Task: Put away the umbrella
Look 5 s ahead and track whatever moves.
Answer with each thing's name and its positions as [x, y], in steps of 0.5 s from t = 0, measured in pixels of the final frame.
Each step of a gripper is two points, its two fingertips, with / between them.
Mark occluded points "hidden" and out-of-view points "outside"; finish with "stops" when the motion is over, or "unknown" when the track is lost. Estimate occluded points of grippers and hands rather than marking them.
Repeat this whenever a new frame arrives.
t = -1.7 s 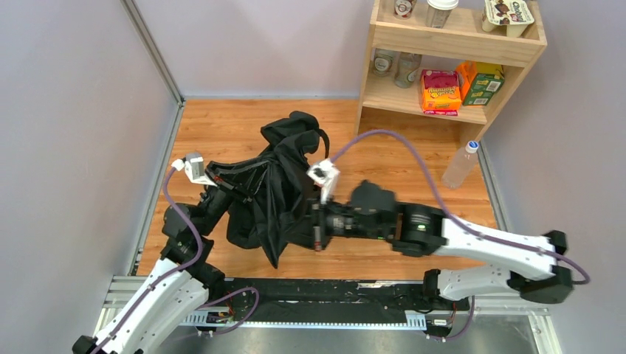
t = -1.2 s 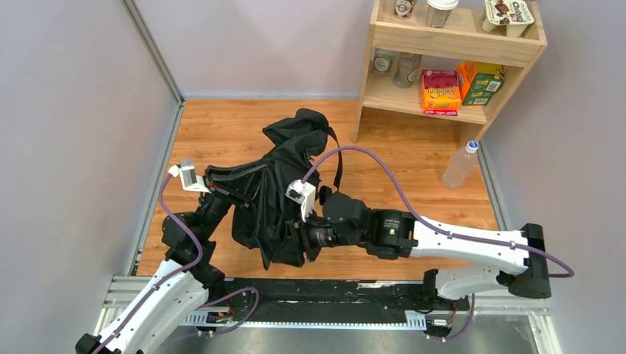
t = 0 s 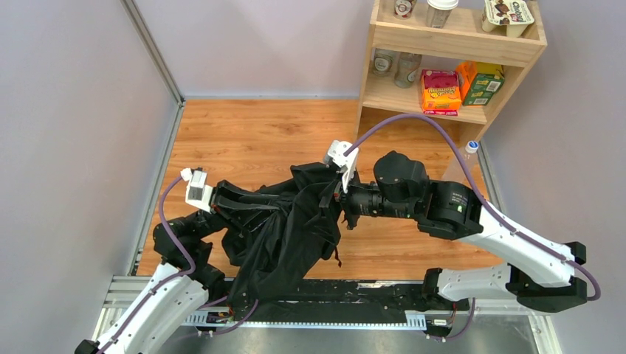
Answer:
black folding umbrella: [284, 228] [277, 229] [263, 226] [252, 222] [248, 222] [278, 230] [303, 214] [324, 201] [329, 177] [333, 167] [329, 181]
robot's left gripper: [280, 199]/[280, 204] [285, 200]/[284, 205] [285, 200]/[284, 206] [282, 197]/[281, 203] [277, 188]/[276, 193] [261, 161]/[267, 178] [286, 183]/[296, 194] [304, 199]/[304, 199] [262, 189]/[276, 195] [219, 197]/[236, 197] [230, 214]/[241, 212]
robot's right gripper: [304, 226]/[319, 195] [288, 237]/[301, 206] [271, 239]/[280, 210] [262, 232]/[267, 208] [256, 220]/[257, 212] [283, 227]/[286, 220] [315, 190]/[321, 186] [320, 198]/[325, 193] [334, 190]/[338, 186] [315, 154]/[320, 148] [318, 216]/[319, 209]

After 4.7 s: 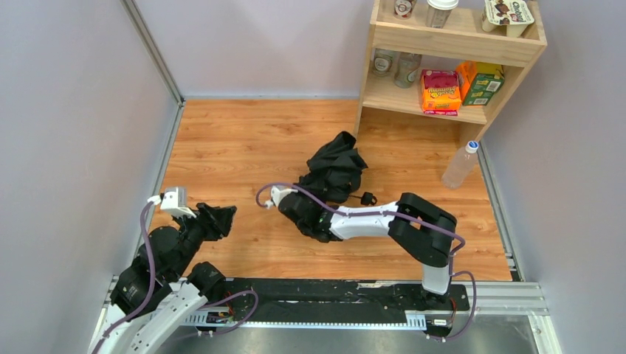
black folding umbrella: [333, 172] [327, 187] [321, 202] [318, 213] [320, 215] [321, 213] [322, 209] [324, 207] [324, 207] [324, 208] [330, 200]
robot's left gripper: [221, 206]/[234, 205] [240, 219]/[248, 216] [266, 229]/[278, 221] [280, 220]/[290, 210] [277, 222]/[284, 211] [278, 230]/[284, 219] [287, 223]/[294, 211] [301, 212]/[305, 206] [303, 207]/[303, 207] [302, 211]/[303, 209] [303, 215]/[304, 212]
robot's right gripper: [319, 186]/[321, 179] [314, 220]/[315, 212] [311, 226]/[313, 220] [305, 237]/[307, 233] [306, 234]/[308, 228] [308, 229]/[310, 222] [308, 228]/[310, 222] [312, 225]/[313, 219] [311, 224]/[314, 217] [306, 227]/[319, 207] [315, 229]/[324, 206]

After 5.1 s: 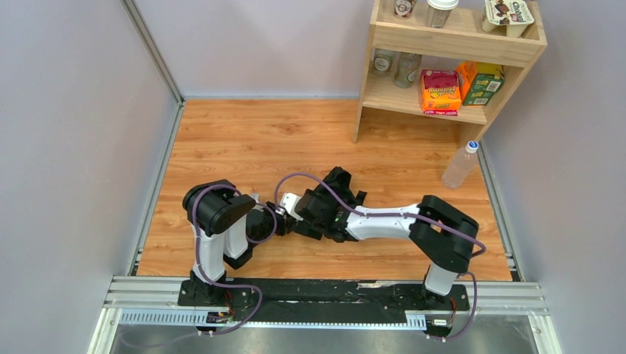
black folding umbrella: [331, 199] [328, 198] [324, 204] [321, 207] [322, 207] [324, 208] [326, 209] stops
robot's left gripper: [303, 215]/[304, 212] [299, 211]/[299, 207] [285, 215]/[291, 205] [280, 224]/[289, 212] [287, 211]/[294, 199] [295, 215]/[304, 204] [302, 207]/[302, 207] [302, 210]/[302, 210] [289, 214]/[300, 204] [293, 216]/[303, 204] [304, 212]/[313, 199]
robot's right gripper: [313, 224]/[323, 202] [311, 217]/[313, 211] [306, 219]/[309, 213] [303, 221]/[306, 218] [303, 221]/[306, 218] [305, 221]/[307, 217] [307, 217]/[311, 214] [304, 233]/[320, 215] [312, 221]/[316, 218] stops

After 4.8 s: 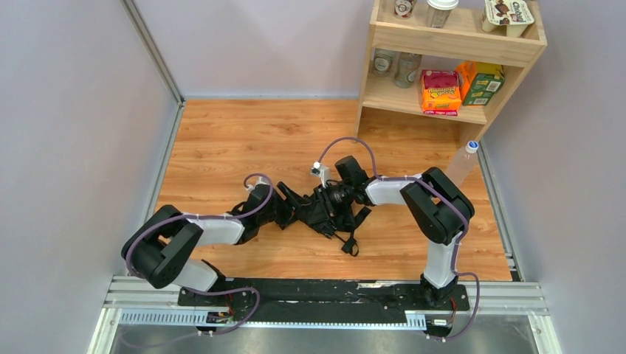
robot's left gripper: [300, 215]/[310, 201] [309, 206]/[311, 203] [307, 211]/[310, 207] [302, 216]/[306, 211] [300, 214]/[304, 208] [287, 218]/[299, 206] [302, 213]/[311, 200] [306, 214]/[309, 209] [299, 219]/[303, 213] stops
robot's right gripper: [309, 222]/[311, 220] [311, 219]/[314, 217] [309, 229]/[325, 216] [313, 233]/[329, 212] [313, 225]/[318, 219] [307, 224]/[311, 219] [306, 223]/[310, 219] [307, 231]/[322, 222] [339, 234]/[347, 233] [328, 237]/[336, 237] [323, 241]/[329, 239]

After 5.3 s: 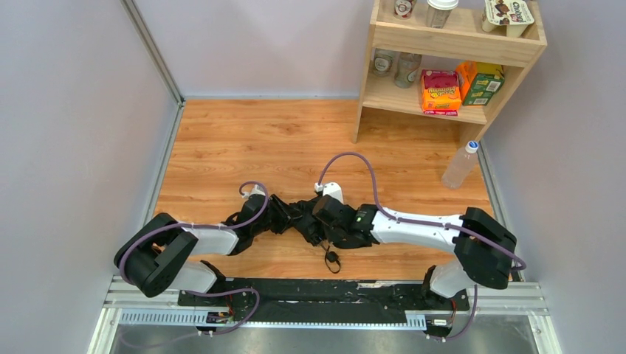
robot's right gripper: [329, 232]/[329, 232] [342, 204]/[342, 204] [312, 199]/[312, 199] [301, 178]/[301, 178] [312, 164]/[312, 164] [348, 146]/[356, 158] [310, 188]/[333, 180] [311, 231]/[327, 208] [302, 240]/[313, 217] [307, 228]/[310, 223] [306, 223]/[311, 219]

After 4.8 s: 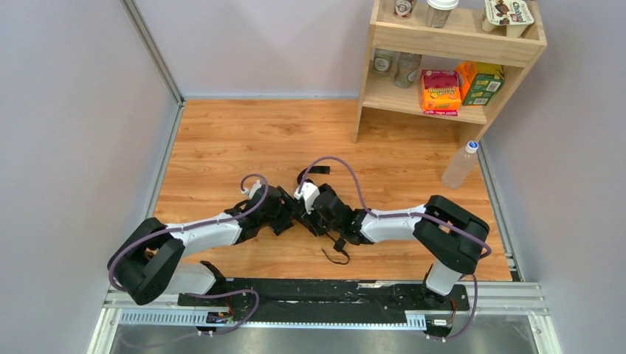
robot's left gripper: [292, 222]/[304, 208] [280, 210]/[291, 200] [291, 217]/[301, 205] [297, 211]/[307, 199] [303, 206]/[308, 197] [298, 213]/[305, 200] [284, 207]/[291, 193] [291, 208]/[303, 193] [298, 206]/[306, 195] stops
robot's right gripper: [307, 224]/[311, 219] [303, 221]/[307, 217] [305, 218]/[308, 216] [305, 215]/[308, 213] [308, 210]/[311, 208] [306, 214]/[309, 212] [306, 214]/[309, 212] [306, 214]/[310, 212] [307, 214]/[310, 212] [306, 220]/[320, 212] [304, 226]/[321, 205]

